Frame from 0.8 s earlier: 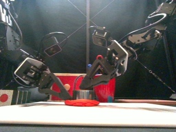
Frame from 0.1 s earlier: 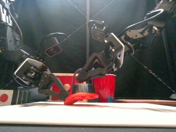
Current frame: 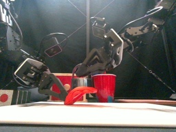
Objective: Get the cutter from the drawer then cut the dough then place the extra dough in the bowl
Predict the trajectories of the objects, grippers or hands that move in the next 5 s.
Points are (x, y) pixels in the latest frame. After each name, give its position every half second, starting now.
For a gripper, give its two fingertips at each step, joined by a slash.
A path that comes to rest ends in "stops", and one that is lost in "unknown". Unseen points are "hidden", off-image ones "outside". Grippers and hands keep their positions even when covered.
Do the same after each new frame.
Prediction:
metal dough cutter with handle: (82, 78) (80, 64) (93, 57) (119, 85) (122, 88) (125, 92) (126, 93) stops
red dough ring: (80, 94) (79, 89) (83, 103) (83, 103) (83, 103) (83, 103) (83, 103) (83, 103) (77, 99) (71, 95) (68, 96)
red dough disc: (82, 90) (79, 75) (92, 66) (120, 95) (123, 99) (125, 103) (127, 104) stops
left gripper: (68, 101)/(70, 99) (68, 101)/(70, 99) (69, 101)/(71, 99) (70, 97)/(72, 95) (74, 97)/(76, 95) (79, 96)/(81, 95) (81, 99)/(83, 97) (83, 103)/(85, 101) (75, 91)/(77, 90) (67, 79)/(70, 78) (60, 71)/(61, 68)
right gripper: (78, 76)/(76, 74) (77, 61)/(76, 58) (90, 52)/(88, 50) (115, 81)/(113, 79) (115, 77)/(113, 75) (116, 74)/(113, 72) (116, 73)/(113, 71) (116, 73)/(113, 71) (116, 73)/(113, 71) stops

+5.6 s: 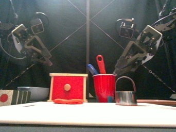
red dough ring: (68, 101) (68, 101) (68, 101) (68, 101) (68, 101) (61, 95) (45, 68) (38, 75) (36, 83) (34, 84) (34, 84)
wooden box with red drawer: (68, 88) (72, 88) (74, 88) stops
left gripper: (51, 65)/(51, 56) (59, 85)/(61, 79) (62, 97)/(67, 93) (61, 98)/(65, 96) (60, 100)/(63, 98) (55, 88)/(57, 88) (43, 58)/(45, 56) (38, 65)/(40, 64) (36, 73)/(38, 72) (31, 77)/(36, 73) (30, 79)/(37, 73)
right gripper: (117, 76)/(114, 73) (118, 79)/(114, 77) (119, 80)/(115, 79) (119, 80)/(115, 79) (119, 80)/(115, 79) (119, 80)/(115, 79) (118, 80)/(115, 79) (118, 80)/(114, 79) (118, 81)/(114, 79) (118, 84)/(114, 82) (117, 84)/(114, 82)

